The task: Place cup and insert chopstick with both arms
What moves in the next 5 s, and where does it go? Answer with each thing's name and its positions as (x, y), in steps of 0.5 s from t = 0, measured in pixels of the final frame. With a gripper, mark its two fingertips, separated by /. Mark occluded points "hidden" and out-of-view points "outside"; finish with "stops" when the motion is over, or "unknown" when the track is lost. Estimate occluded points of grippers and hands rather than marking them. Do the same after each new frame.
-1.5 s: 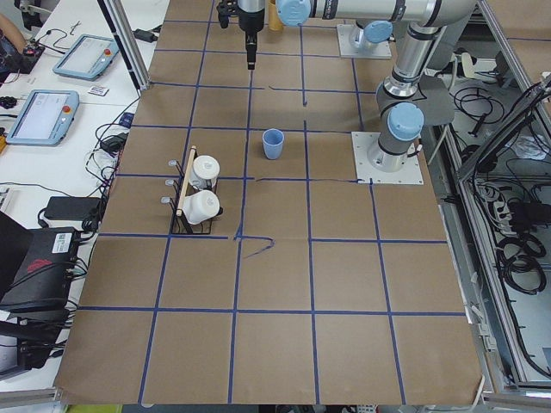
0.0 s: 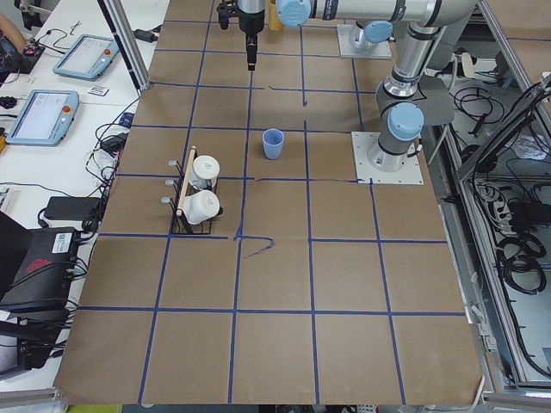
robot's left gripper: (252, 71)/(252, 54) (251, 74)/(250, 56) (251, 76)/(250, 59) (256, 79)/(253, 62) (263, 88)/(261, 70) (279, 120)/(277, 104) (281, 131)/(281, 116) (271, 134)/(272, 118) (273, 138)/(275, 124) (274, 134)/(275, 130) (270, 130)/(270, 130)

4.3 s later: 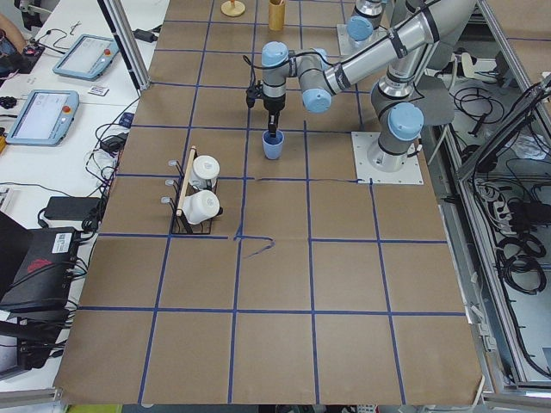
light blue cup: (273, 144) (269, 141) (265, 136) (259, 110) (254, 82) (251, 78) stops
robot's left gripper: (274, 137)/(275, 128) (273, 132)/(274, 131) (264, 121)/(263, 120) (258, 85)/(258, 85) (253, 68)/(253, 68) (244, 60)/(244, 60) (246, 67)/(246, 66) (248, 67)/(245, 62) (236, 71)/(232, 57) (231, 78)/(227, 62) (237, 78)/(232, 61)

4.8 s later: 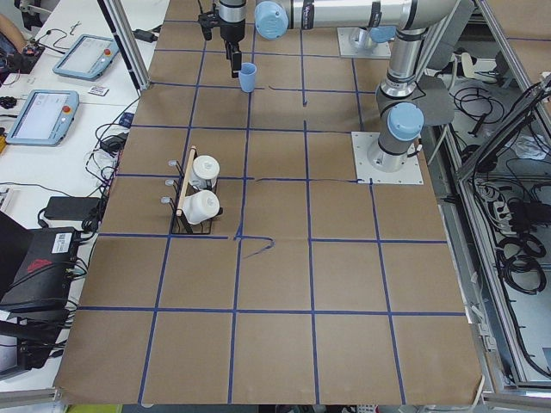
pink chopstick: hidden hidden hidden (250, 55) (254, 57) (256, 62) (256, 69) stops
robot's left gripper: (235, 78)/(230, 61) (239, 78)/(235, 61) (255, 76)/(251, 59) stops
robot's right gripper: outside (258, 16)/(258, 15) (265, 31)/(266, 29) (266, 39)/(267, 38) (270, 44)/(270, 42) (268, 49)/(269, 48) (265, 53)/(265, 49) (256, 36)/(257, 26) outside outside outside

